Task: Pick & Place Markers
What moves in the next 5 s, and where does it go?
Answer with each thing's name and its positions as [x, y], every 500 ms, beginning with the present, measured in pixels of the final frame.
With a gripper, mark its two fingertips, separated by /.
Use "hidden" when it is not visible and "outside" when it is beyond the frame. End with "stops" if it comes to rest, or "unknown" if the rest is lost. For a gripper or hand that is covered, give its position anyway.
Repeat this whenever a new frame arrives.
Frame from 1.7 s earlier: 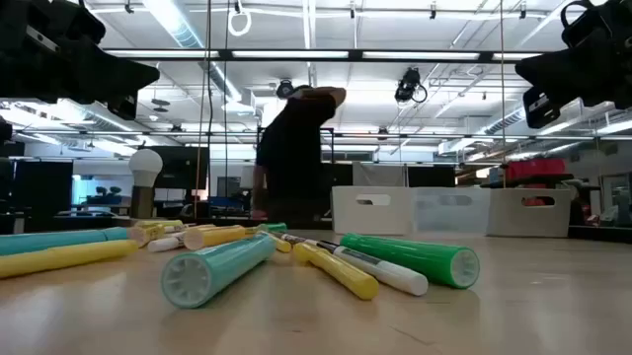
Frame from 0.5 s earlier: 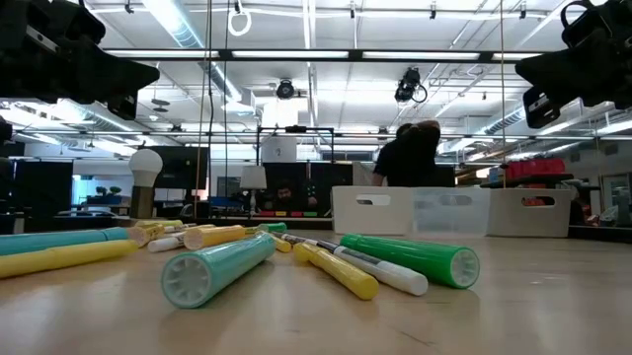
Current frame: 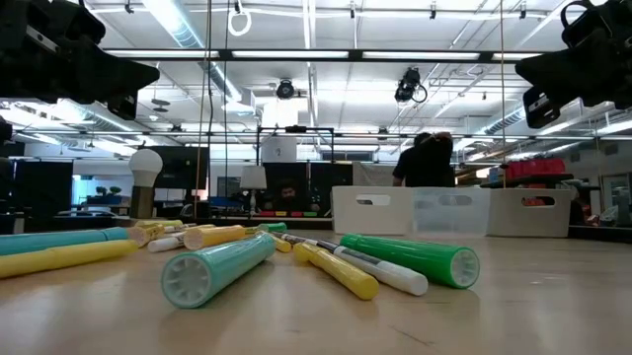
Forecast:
yellow highlighter: [158, 226] [158, 226] [158, 226] [158, 226] [158, 226] [158, 226] [158, 226] [168, 217] [220, 174] [272, 132] [357, 71]
robot's left gripper: [160, 76]/[159, 75] [160, 75]/[159, 75] [172, 78]/[171, 77] [182, 152]/[183, 151] [142, 193]/[161, 190] [146, 217]/[166, 214] [134, 231]/[153, 231] [134, 227]/[142, 228] [187, 185]/[193, 183] [255, 127]/[258, 120] [357, 93]/[362, 86]
robot's right gripper: [520, 70]/[517, 73] [520, 70]/[517, 73] [520, 70]/[517, 73] [520, 70]/[517, 73] [520, 70]/[517, 72] [520, 70]/[517, 72] [520, 69]/[517, 72] [520, 69]/[517, 72] [520, 70]/[517, 72] [517, 57]/[513, 60] [505, 43]/[502, 47]

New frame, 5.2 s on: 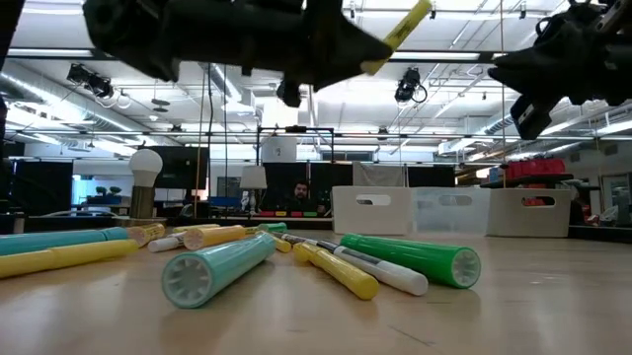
yellow highlighter: [397, 36] [405, 26] [405, 24] [406, 29] [414, 73] [428, 158] [432, 212] [424, 219] [416, 226] stops
robot's left gripper: [383, 59]/[390, 50] [391, 51]/[398, 41] [390, 50]/[397, 40] [390, 60]/[401, 44] [377, 118]/[396, 98] [378, 117]/[395, 99] [378, 117]/[395, 99] [378, 117]/[395, 98] [378, 116]/[395, 97] [353, 86]/[370, 68] [208, 114]/[223, 102]
robot's right gripper: [492, 66]/[487, 75] [447, 29]/[432, 59] outside/[397, 24] [401, 2]/[399, 10] [408, 69]/[411, 70] [421, 169]/[424, 170] [417, 207]/[421, 208] [416, 209]/[423, 212] [417, 160]/[424, 162] [420, 67]/[420, 69] [491, 111]/[491, 112]

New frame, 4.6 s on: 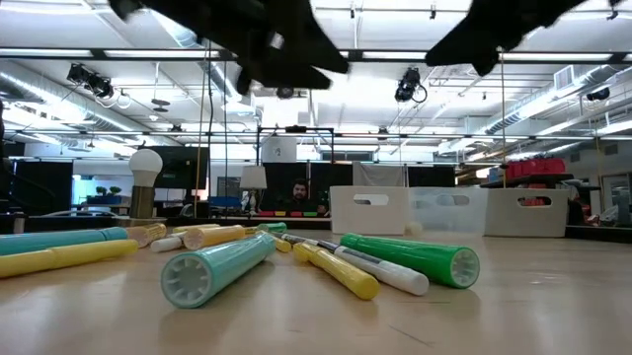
pink marker: hidden hidden hidden hidden hidden hidden [64, 210] [209, 146] [340, 118] [359, 158] [361, 196]
robot's left gripper: [329, 83]/[346, 67] [172, 137]/[187, 127] [98, 214]/[124, 212] [89, 228]/[121, 227] [79, 229]/[103, 230] [65, 246]/[81, 247] [46, 232]/[49, 233] [187, 137]/[190, 137] [358, 108]/[360, 106] [347, 159]/[349, 158] [358, 194]/[362, 193]
robot's right gripper: [427, 63]/[427, 65] [493, 130]/[491, 132] [472, 161]/[464, 175] [470, 162]/[461, 180] [469, 160]/[460, 177] [469, 160]/[460, 177] [463, 159]/[457, 176] [455, 163]/[452, 176] [547, 228]/[533, 240] [522, 212]/[511, 222] [510, 203]/[502, 213]

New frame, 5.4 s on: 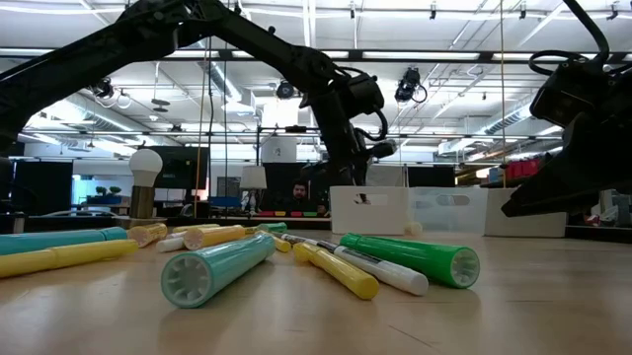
robot's left gripper: [359, 202]/[364, 201] [357, 207]/[362, 206] [363, 205]/[373, 203] [342, 143]/[351, 145] [286, 98]/[289, 103] [213, 104]/[213, 104] [281, 147]/[281, 147] outside [188, 57]/[187, 56] [185, 70]/[185, 69] [187, 71]/[187, 71]
robot's right gripper: [511, 203]/[502, 214] [511, 203]/[502, 213] [510, 203]/[502, 213] [506, 190]/[498, 203] [502, 175]/[493, 190] [500, 168]/[491, 185] [477, 95]/[467, 123] [406, 45]/[405, 68] [328, 70]/[338, 99] [300, 219]/[325, 236] [315, 237]/[334, 244]

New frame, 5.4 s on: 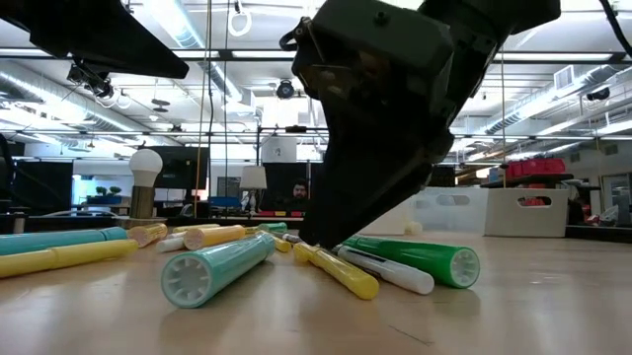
yellow highlighter: [336, 269] [340, 241] [344, 213] [478, 197] [566, 230] [559, 253] [550, 252] [540, 241] [525, 191] [513, 150] hidden
thick teal highlighter: [217, 269] [170, 269] [122, 268] [74, 265] [56, 264] [59, 265] stops
white marker with black cap: [382, 267] [422, 262] [462, 257] [509, 254] [485, 256] [422, 259] [368, 261] [329, 262] [355, 262] [376, 261] [378, 261]
thick green highlighter: [413, 259] [452, 256] [492, 252] [531, 248] [517, 251] [462, 254] [402, 255] [360, 256] [390, 256] [414, 256] [413, 256]
robot's left gripper: [187, 72]/[187, 71] [187, 72]/[187, 71] [187, 72]/[187, 71] [187, 70]/[187, 69] [188, 70]/[188, 68] [194, 73]/[194, 72] [197, 75]/[197, 74] stops
robot's right gripper: [309, 237]/[324, 241] [297, 261]/[309, 259] [299, 254]/[301, 254] [480, 160]/[480, 160] [514, 246]/[515, 246] [506, 241]/[506, 241] [497, 234]/[507, 236] [509, 279]/[511, 272] [491, 213]/[492, 213] [519, 154]/[520, 154] [503, 191]/[505, 191]

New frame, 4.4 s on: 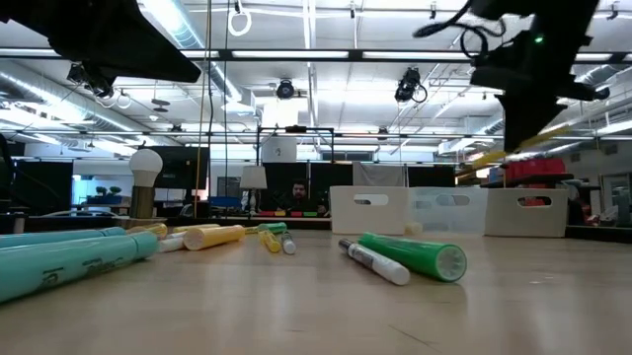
white marker with black cap: [375, 261] [377, 261] [379, 261] [379, 261] [370, 261] [360, 261] [352, 261] [349, 261] [347, 261] stops
thick green highlighter: [414, 256] [413, 256] [412, 256] [410, 256] [399, 256] [388, 256] [379, 256] stops
robot's left gripper: [199, 76]/[199, 75] [199, 76]/[199, 75] [199, 76]/[199, 75] [199, 76]/[199, 75] [199, 75]/[199, 74] [213, 78]/[214, 77] [249, 114]/[250, 114] [256, 125]/[257, 124] [251, 116]/[252, 117] [248, 116]/[249, 117] [279, 32]/[280, 31]
robot's right gripper: [511, 151]/[513, 151] [504, 183]/[505, 183] [486, 211]/[489, 211] [478, 188]/[489, 188] [449, 96]/[452, 99] [446, 87]/[446, 87] [419, 170]/[420, 171] [409, 149]/[416, 148] [420, 84]/[430, 84] [427, 117]/[434, 118] [440, 117]/[443, 121]

